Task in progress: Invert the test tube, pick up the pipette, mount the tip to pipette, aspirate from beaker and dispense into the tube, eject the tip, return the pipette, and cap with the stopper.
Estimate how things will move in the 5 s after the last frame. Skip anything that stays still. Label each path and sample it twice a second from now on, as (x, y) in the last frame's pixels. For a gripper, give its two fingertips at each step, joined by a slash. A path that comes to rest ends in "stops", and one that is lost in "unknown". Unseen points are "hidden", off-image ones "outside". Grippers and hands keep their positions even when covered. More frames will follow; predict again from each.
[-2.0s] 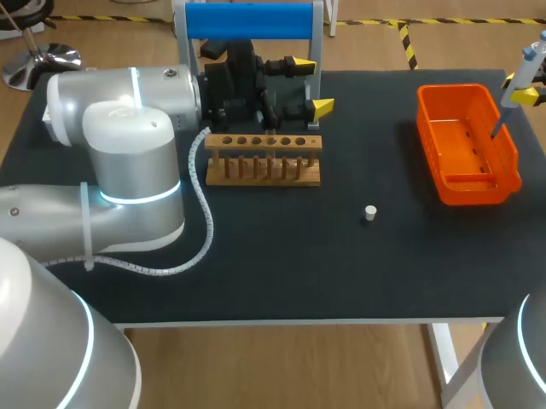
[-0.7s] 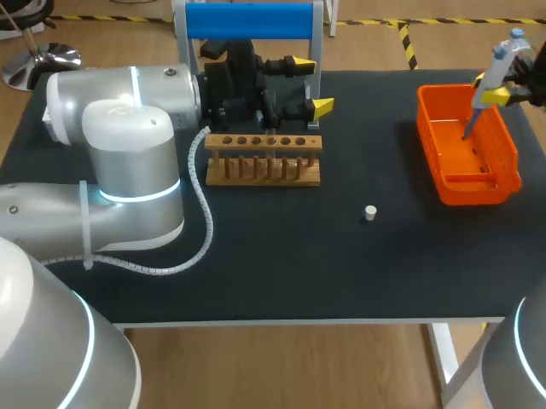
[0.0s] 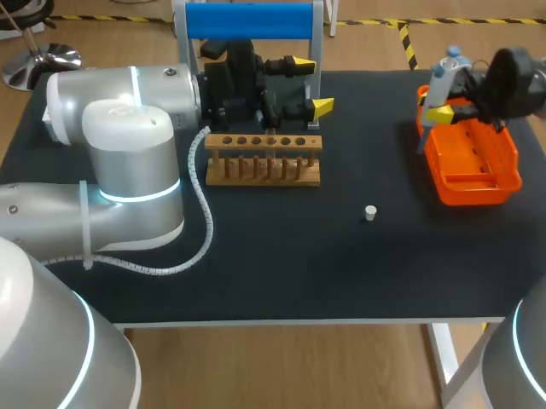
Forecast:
white and blue pipette: (438, 93) (439, 94) (404, 95) (357, 91) (335, 89) (326, 89) (320, 88) (315, 87) stops
robot's left gripper: (317, 67)/(333, 100) (317, 67)/(333, 100) (317, 67)/(333, 100) (317, 67)/(333, 100) (317, 67)/(333, 100) (317, 67)/(333, 100) (317, 67)/(333, 100) (317, 67)/(333, 100) (317, 67)/(333, 100) (321, 77)/(326, 88) (322, 78)/(327, 87)
robot's right gripper: (422, 113)/(417, 104) (423, 114)/(418, 104) (389, 115)/(384, 104) (343, 112)/(339, 102) (321, 109)/(317, 100) (311, 108)/(307, 98) (305, 108)/(302, 98) (300, 106)/(297, 96) (298, 106)/(295, 96) (297, 108)/(294, 98) (299, 110)/(295, 98)

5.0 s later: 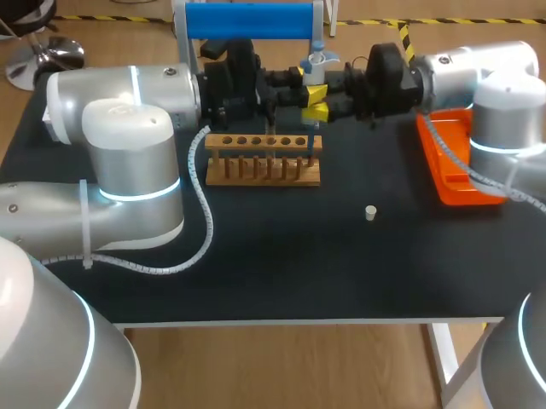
white and blue pipette: (314, 89) (314, 90) (314, 90) (314, 90) (314, 90) (314, 90) (314, 90) (292, 89) (263, 81) (225, 62) (197, 46)
robot's left gripper: (322, 78)/(327, 87) (322, 79)/(327, 88) (322, 79)/(327, 88) (322, 79)/(327, 88) (322, 79)/(327, 88) (322, 79)/(327, 88) (322, 79)/(327, 88) (316, 79)/(321, 88) (260, 71)/(266, 79) (204, 52)/(211, 59) (197, 37)/(206, 42)
robot's right gripper: (299, 110)/(295, 98) (337, 125)/(322, 89) (376, 113)/(369, 79) (363, 71)/(364, 40) (337, 49)/(339, 21) (330, 44)/(332, 15) stops

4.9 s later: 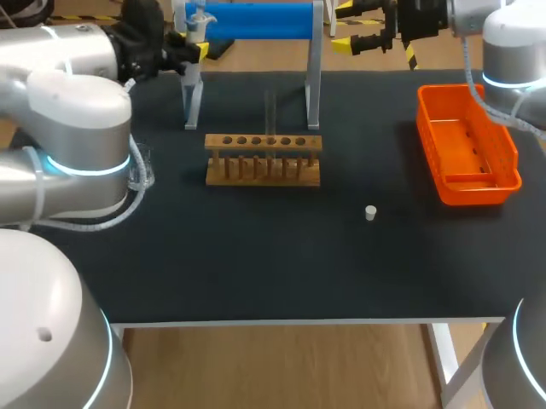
white and blue pipette: (195, 47) (203, 43) (202, 42) (201, 40) (202, 36) (205, 31) (209, 28) (211, 25) (212, 25) (213, 25) (214, 30)
robot's left gripper: (197, 40)/(206, 46) (207, 31)/(217, 37) (208, 32)/(217, 37) (200, 29)/(210, 33) (201, 21)/(212, 24) (203, 18)/(214, 21) (204, 13)/(215, 15) (206, 15)/(217, 17) (205, 15)/(216, 17) (207, 16)/(218, 18) (209, 21)/(219, 23)

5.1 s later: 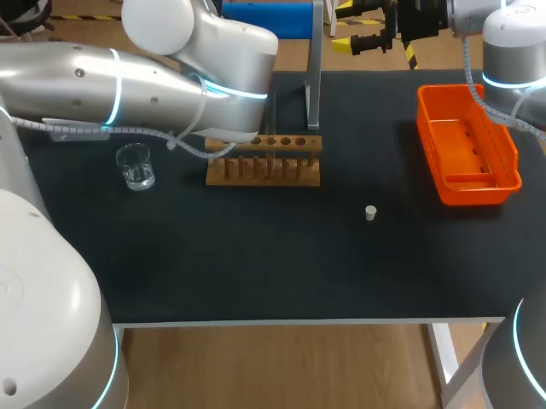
robot's left gripper: (209, 21)/(220, 23) (210, 24)/(221, 26) (198, 20)/(235, 26) (194, 12)/(233, 24) (207, 21)/(238, 45) (208, 30)/(230, 57) (217, 37)/(234, 64) (238, 72)/(246, 103) (251, 81)/(257, 112) (266, 79)/(269, 110) (274, 88)/(277, 117)

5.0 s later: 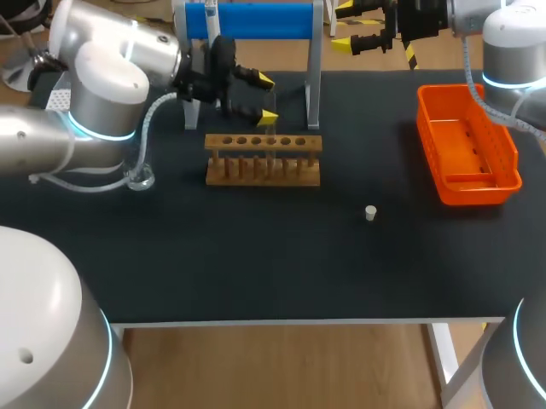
robot's left gripper: (274, 88)/(277, 117) (277, 91)/(280, 120) (280, 97)/(283, 127) (282, 97)/(285, 127) (276, 96)/(283, 126) stops
robot's right gripper: (329, 44)/(332, 16) (329, 44)/(332, 16) (329, 44)/(332, 16) (329, 44)/(332, 16) (329, 44)/(332, 16) (329, 44)/(332, 16) (329, 44)/(332, 16) (368, 56)/(368, 25) (440, 126)/(441, 96) (443, 146)/(449, 113) (441, 160)/(449, 127)

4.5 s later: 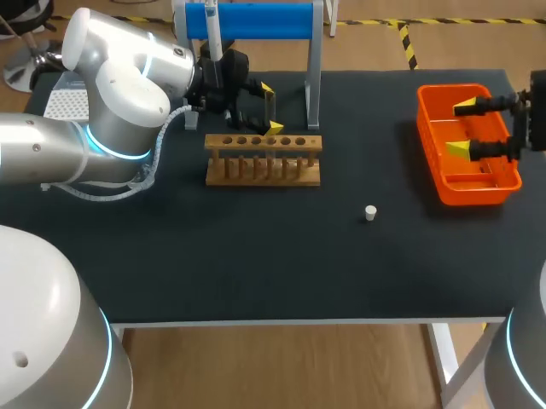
robot's right gripper: (443, 146)/(449, 113) (441, 160)/(449, 127) (422, 204)/(427, 169) (400, 220)/(408, 187) (385, 228)/(395, 198) (379, 225)/(387, 203) (373, 224)/(382, 204) (369, 222)/(377, 204) (366, 223)/(374, 205) (363, 220)/(371, 205) (362, 218)/(369, 204)

